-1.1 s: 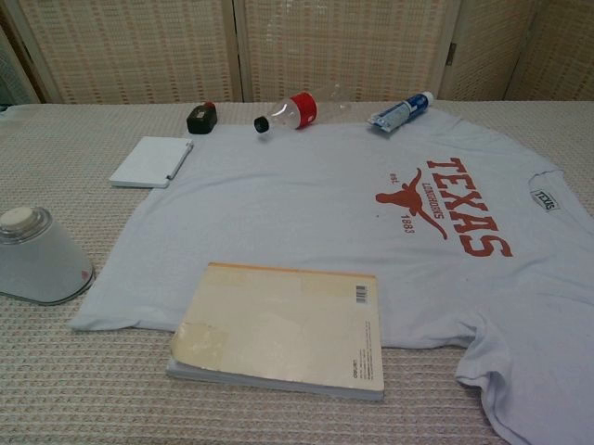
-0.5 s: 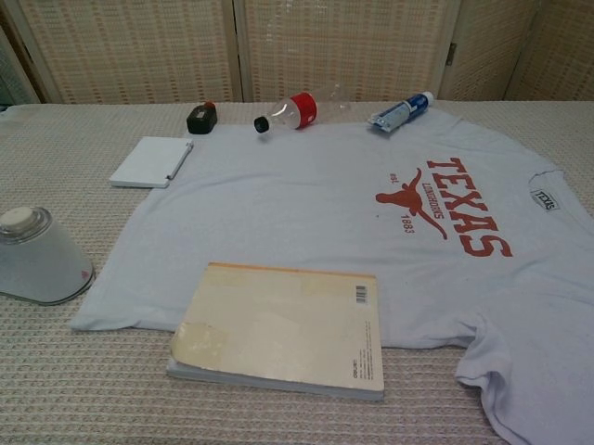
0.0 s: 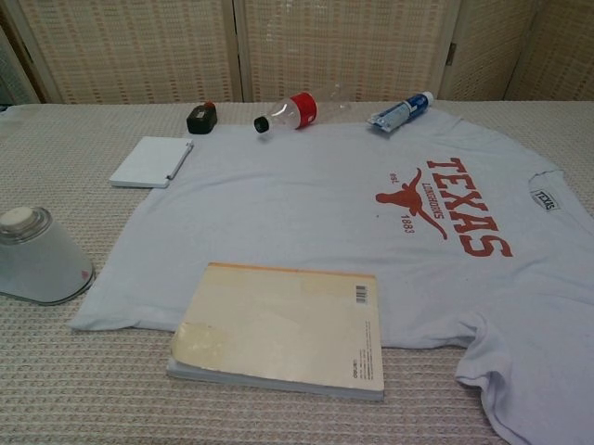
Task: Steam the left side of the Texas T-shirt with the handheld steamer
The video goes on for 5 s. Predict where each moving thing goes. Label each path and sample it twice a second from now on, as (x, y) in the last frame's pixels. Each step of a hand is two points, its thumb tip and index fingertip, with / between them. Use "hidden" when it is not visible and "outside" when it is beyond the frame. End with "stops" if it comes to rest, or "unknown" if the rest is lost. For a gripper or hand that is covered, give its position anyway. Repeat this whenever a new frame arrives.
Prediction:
white handheld steamer: (33, 258) (33, 258) (41, 254) (58, 247) (37, 170) (141, 160) (209, 183) (209, 201) (137, 192) (139, 176) (253, 204)
left robot hand: outside outside (0, 256)/(18, 208) (20, 248)/(40, 205) (0, 162)/(0, 116) (101, 167)/(116, 111) (177, 183)/(190, 138) (182, 199)/(192, 162) (109, 199)/(116, 161) (108, 183)/(115, 142) (222, 202)/(235, 163)
right robot hand: outside outside outside outside (592, 271)/(523, 247) (544, 301)/(476, 272) (539, 309)/(471, 275) (542, 310)/(473, 274) (540, 309)/(470, 273) (551, 306)/(478, 268) (554, 315)/(481, 277)

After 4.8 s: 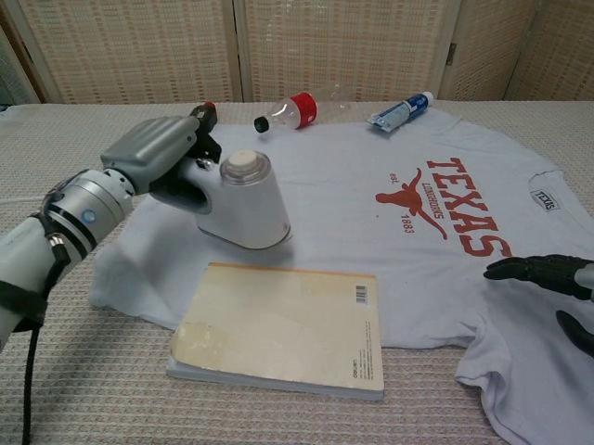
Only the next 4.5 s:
white handheld steamer: (234, 200) (281, 210) (213, 182) (173, 176) (151, 213) (107, 247) (62, 259) (64, 200) stops
left robot hand: (202, 200)/(216, 160) (251, 206)/(263, 168) (187, 185)/(192, 151) (143, 182)/(152, 144) (118, 213)/(135, 176) (69, 250)/(90, 210) (18, 264)/(41, 217) (28, 209)/(39, 168) (30, 207)/(35, 135) outside
right robot hand: (557, 312)/(484, 274) (548, 318)/(476, 280) (548, 308)/(477, 272) (548, 307)/(475, 270) (552, 308)/(477, 270) (560, 305)/(483, 267) (571, 295)/(496, 256) (590, 258)/(533, 220) (592, 234)/(550, 197) outside

